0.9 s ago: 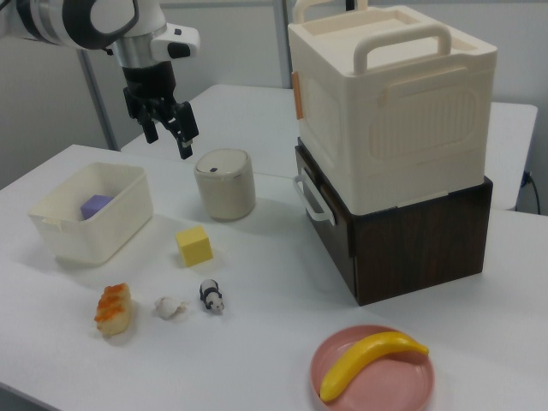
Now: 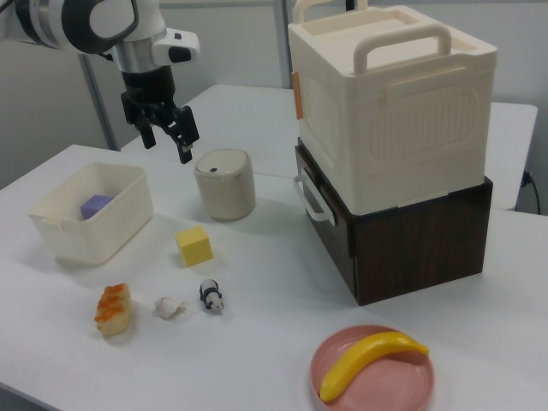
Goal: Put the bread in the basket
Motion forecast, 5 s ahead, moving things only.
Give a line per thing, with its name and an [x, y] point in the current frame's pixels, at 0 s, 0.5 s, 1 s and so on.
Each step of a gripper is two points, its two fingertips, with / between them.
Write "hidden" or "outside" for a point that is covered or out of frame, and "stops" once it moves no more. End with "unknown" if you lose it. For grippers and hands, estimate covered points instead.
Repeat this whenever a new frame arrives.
toasted bread piece: [113, 309] [113, 309] [113, 309] [113, 309] [113, 309] [113, 306] [114, 280] [115, 253] [96, 212] [81, 189] [72, 176]
robot gripper: [150, 146]/[186, 161] [120, 196]/[163, 203] [101, 243]/[144, 247] [93, 271]/[136, 272] [88, 291]/[132, 291] [86, 306]/[129, 304] [94, 279]/[128, 279] [103, 252]/[128, 254] [86, 209]/[108, 213] [72, 187]/[94, 192] [62, 176]/[87, 179]

